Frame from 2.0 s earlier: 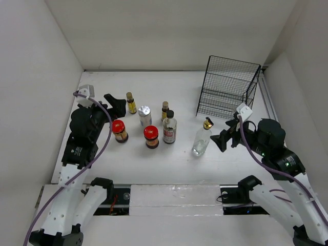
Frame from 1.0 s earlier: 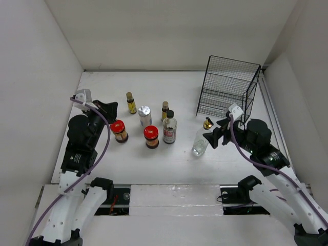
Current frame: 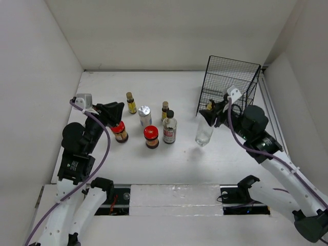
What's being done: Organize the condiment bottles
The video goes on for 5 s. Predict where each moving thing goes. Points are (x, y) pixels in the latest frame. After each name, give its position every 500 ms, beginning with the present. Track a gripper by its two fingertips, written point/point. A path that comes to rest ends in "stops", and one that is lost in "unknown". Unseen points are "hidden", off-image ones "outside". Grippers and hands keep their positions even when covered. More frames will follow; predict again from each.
clear glass bottle with gold spout: (206, 126) (212, 89) (219, 55) (224, 52) (223, 53) (220, 71) stops
black-capped bottle with red label: (170, 128) (170, 128) (170, 128) (170, 128) (170, 128) (170, 128) (170, 128) (170, 128) (170, 128) (171, 126) (207, 86)
robot's right gripper: (199, 109)/(205, 105) (214, 35)/(222, 32) (218, 26)/(226, 24) (228, 20)/(236, 20) (227, 26)/(234, 26) (219, 53)/(226, 53) (219, 41)/(237, 42) (182, 103)/(193, 88) (166, 125)/(175, 109) (162, 115)/(165, 109) (195, 64)/(202, 60)

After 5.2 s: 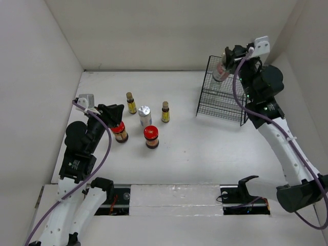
black-capped bottle with red label: (223, 68) (246, 63) (246, 61) (241, 67) (239, 75) (237, 83) stops
red-lidded sauce jar: (151, 137) (151, 137) (151, 137) (151, 137) (151, 137) (151, 137) (151, 137) (151, 137) (151, 137) (151, 136) (159, 128)
robot's right gripper: (226, 47)/(235, 44) (249, 37)/(258, 36) (249, 37)/(256, 36) (248, 36)/(255, 36) (245, 48)/(252, 48) (241, 61)/(247, 62) (240, 54)/(256, 55) (180, 84)/(183, 81) (153, 138)/(159, 121) (146, 136)/(151, 122) (150, 136)/(155, 124)

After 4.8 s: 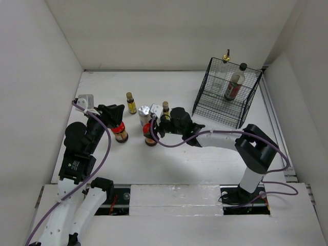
red-lidded sauce jar: (150, 135) (171, 118) (208, 87) (216, 81) (211, 89) (210, 92) (213, 93) stops
red-lidded sauce jar: (119, 131) (119, 131) (119, 131) (119, 131) (119, 131) (119, 131) (119, 131) (119, 131) (119, 131) (118, 130) (128, 123)
robot's left gripper: (118, 104)/(122, 104) (118, 104)/(123, 104) (118, 104)/(123, 104) (118, 104)/(123, 104) (119, 104)/(123, 104) (118, 104)/(123, 104) (118, 104)/(123, 104) (104, 105)/(109, 104) (92, 109)/(99, 105) (91, 108)/(96, 104) (95, 105)/(95, 105)
robot's right gripper: (144, 134)/(148, 122) (163, 119)/(171, 107) (201, 77)/(214, 72) (210, 67)/(224, 63) (206, 79)/(218, 76) (204, 80)/(218, 78) (203, 66)/(216, 63) (133, 119)/(138, 104) (117, 135)/(121, 119) (114, 132)/(117, 120) (121, 130)/(124, 117)

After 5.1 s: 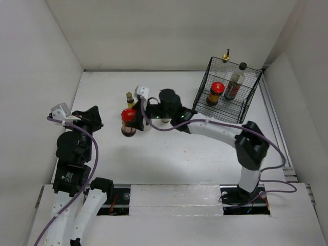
red-lidded sauce jar: (129, 122) (221, 80) (243, 87) (240, 88) (234, 89) (232, 97) (229, 99) stops
white shaker with silver lid: (146, 118) (146, 118) (146, 118) (146, 118) (146, 118) (146, 118) (146, 118) (146, 118) (146, 118) (147, 112) (165, 99)
robot's left gripper: (96, 105)/(96, 105) (102, 103)/(102, 103) (104, 114)/(107, 113) (105, 118)/(109, 116) (107, 116)/(111, 114) (111, 113)/(115, 111) (113, 109)/(117, 108) (111, 106)/(115, 105) stops
robot's right gripper: (126, 123)/(129, 110) (216, 75)/(230, 71) (238, 79)/(253, 79) (237, 75)/(251, 76) (232, 82)/(246, 84) (229, 91)/(242, 92) (231, 80)/(248, 82) (155, 110)/(164, 98) (138, 117)/(147, 103) (140, 114)/(145, 105) (168, 87)/(177, 76)

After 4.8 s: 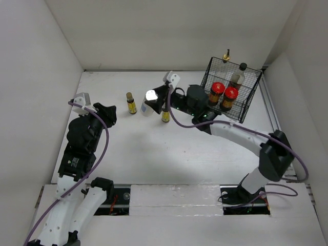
white shaker with silver lid: (149, 103) (187, 94) (210, 91) (205, 97) (205, 98) stops
small yellow-label bottle: (166, 112) (166, 112) (166, 112) (166, 112) (166, 112) (166, 112) (166, 112) (173, 111) (204, 100) (224, 92) (222, 98)
robot's right gripper: (145, 100)/(152, 90) (205, 74)/(218, 69) (206, 81)/(217, 78) (200, 89)/(210, 86) (200, 84)/(216, 80) (166, 106)/(178, 96) (158, 105)/(165, 99) (166, 104)/(170, 101) (225, 71)/(231, 70) (225, 79)/(232, 78) (224, 87)/(230, 86)

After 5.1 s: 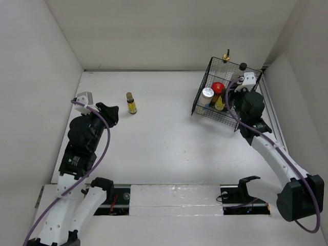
small yellow-label bottle: (222, 100) (219, 106) stops
small yellow-label bottle: (131, 104) (131, 104) (131, 104) (131, 104) (131, 104) (131, 104) (181, 102) (243, 97) (239, 104) (232, 109) (232, 110)
robot's right gripper: (223, 88)/(229, 87) (218, 94)/(224, 94) (217, 92)/(229, 92) (163, 89)/(171, 82) (132, 108)/(139, 97) (124, 99)/(127, 95) (153, 85)/(157, 80) (249, 82)/(256, 83) (241, 92)/(247, 94) (233, 96)/(239, 98) (234, 98)/(240, 100)

